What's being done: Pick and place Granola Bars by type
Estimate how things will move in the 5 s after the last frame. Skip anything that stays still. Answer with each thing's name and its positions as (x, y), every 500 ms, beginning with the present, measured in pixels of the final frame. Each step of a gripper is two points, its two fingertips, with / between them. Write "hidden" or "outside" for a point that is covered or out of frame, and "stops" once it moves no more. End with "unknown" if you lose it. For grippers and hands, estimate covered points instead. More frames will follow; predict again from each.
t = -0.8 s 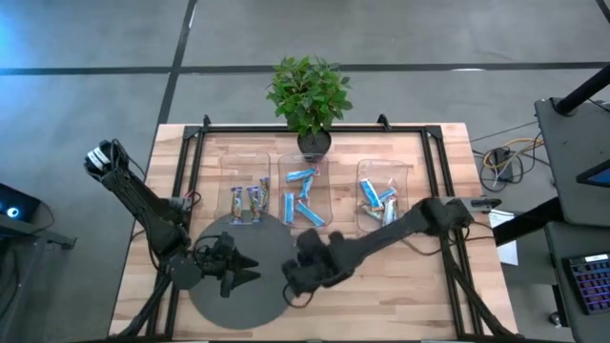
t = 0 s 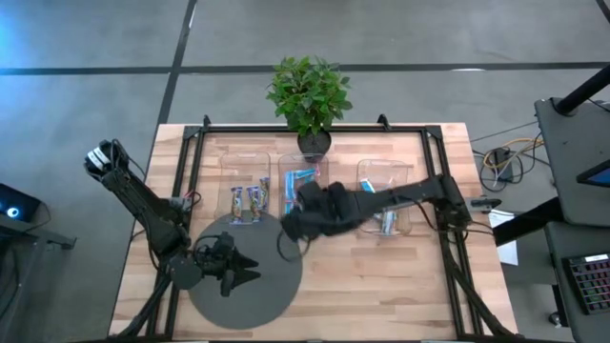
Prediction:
robot's left gripper: (258, 266)/(260, 275) (264, 260)/(266, 270) (282, 243)/(275, 254) (267, 196)/(261, 206) (251, 184)/(246, 195) (228, 184)/(222, 195) (212, 181)/(205, 193) (226, 189)/(219, 200) (233, 193)/(226, 202) stops
robot's right gripper: (296, 204)/(309, 196) (301, 254)/(312, 240) (289, 262)/(295, 247) (313, 194)/(314, 182) (350, 190)/(350, 178) (376, 191)/(372, 179) (392, 191)/(387, 177) (383, 187)/(381, 176) (373, 199)/(374, 187) (373, 199)/(374, 188) (385, 191)/(384, 179)

